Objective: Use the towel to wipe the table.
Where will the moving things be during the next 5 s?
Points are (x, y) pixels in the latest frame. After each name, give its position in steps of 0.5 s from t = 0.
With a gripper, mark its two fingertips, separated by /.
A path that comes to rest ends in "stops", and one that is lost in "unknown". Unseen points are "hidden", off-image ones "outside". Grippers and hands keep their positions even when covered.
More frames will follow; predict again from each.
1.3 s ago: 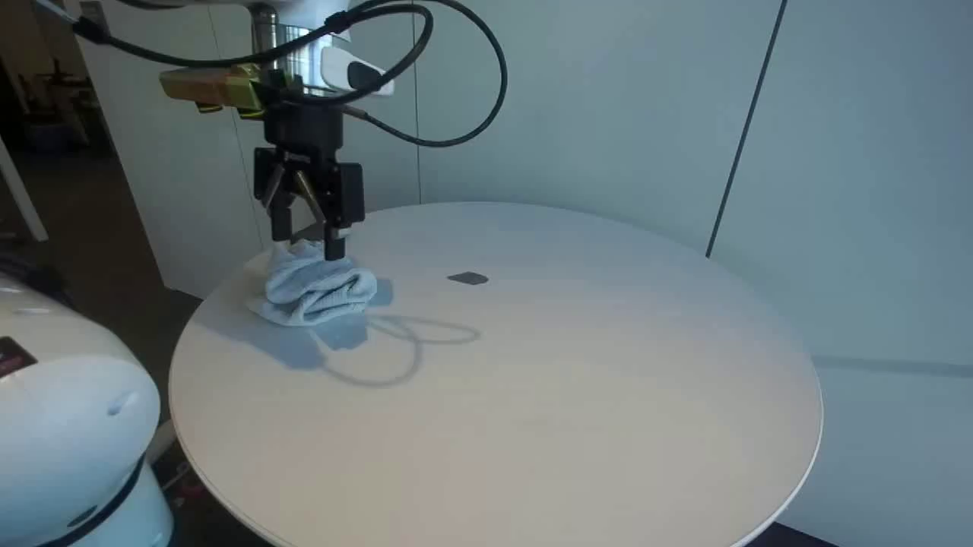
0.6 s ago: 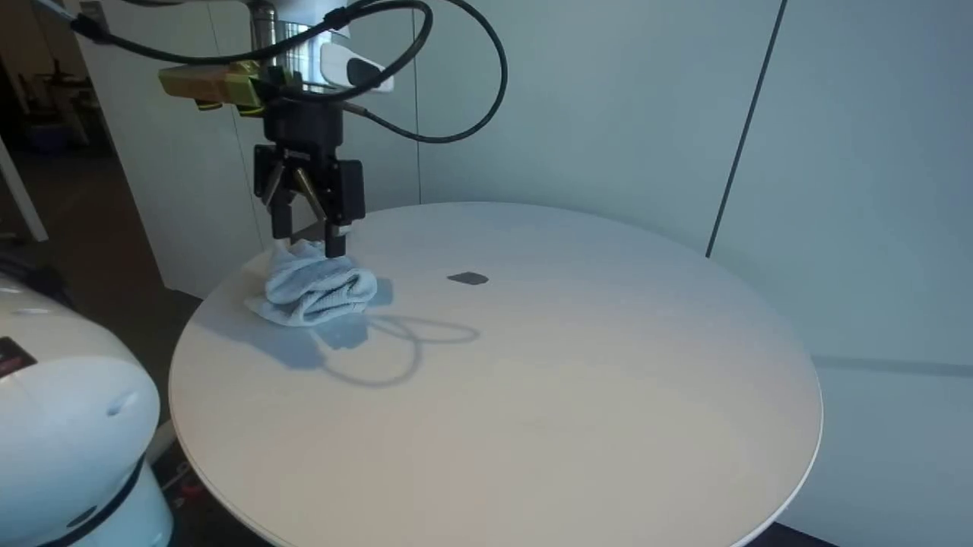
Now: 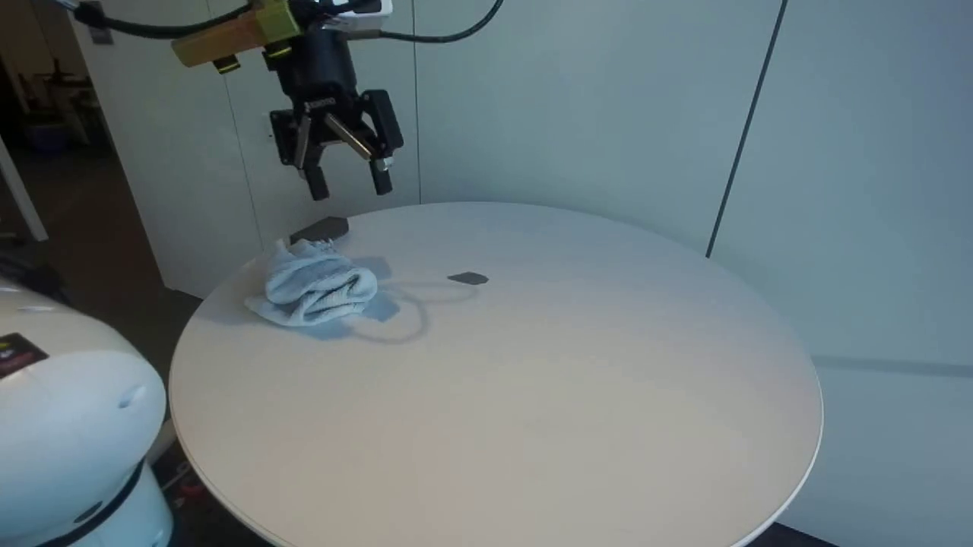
light blue towel: (313, 287) (313, 287) (312, 294) (313, 301) (354, 299) (396, 296) (402, 282) (407, 266) (441, 271) (502, 295) (470, 286)
gripper: (387, 193)/(328, 199) (395, 189)/(339, 195) (350, 253)/(292, 250) (345, 299)/(284, 292) (345, 306)/(314, 302) (402, 285)/(390, 286) (482, 284)/(471, 286) (443, 261)/(433, 261) (446, 262)/(436, 264) (519, 292)/(509, 294) (432, 256)/(423, 259)

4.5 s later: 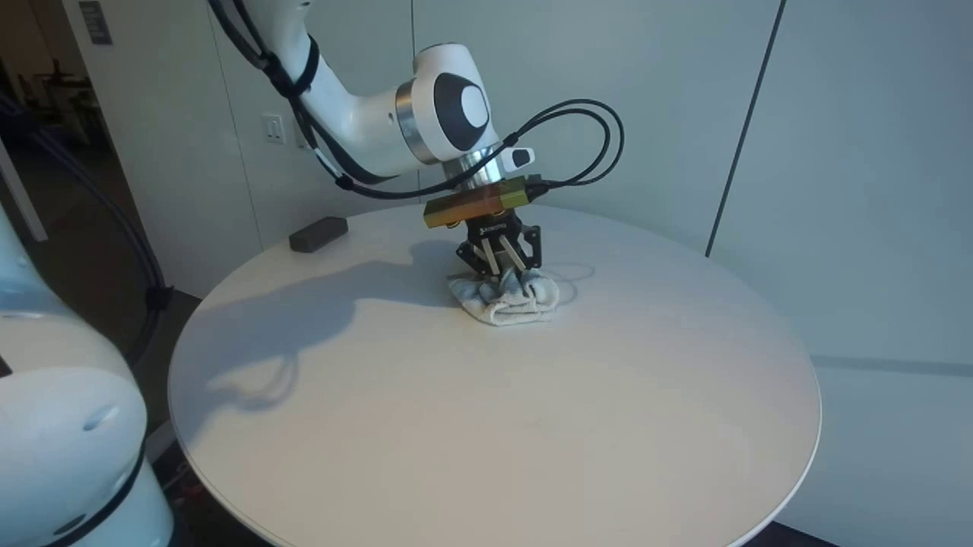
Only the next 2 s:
light blue towel: (506, 296) (467, 285) (442, 278) (468, 291) (423, 283)
gripper: (518, 292)/(508, 294) (426, 255)/(417, 258) (453, 271)/(443, 273) (491, 288)/(480, 289) (438, 270)/(417, 274)

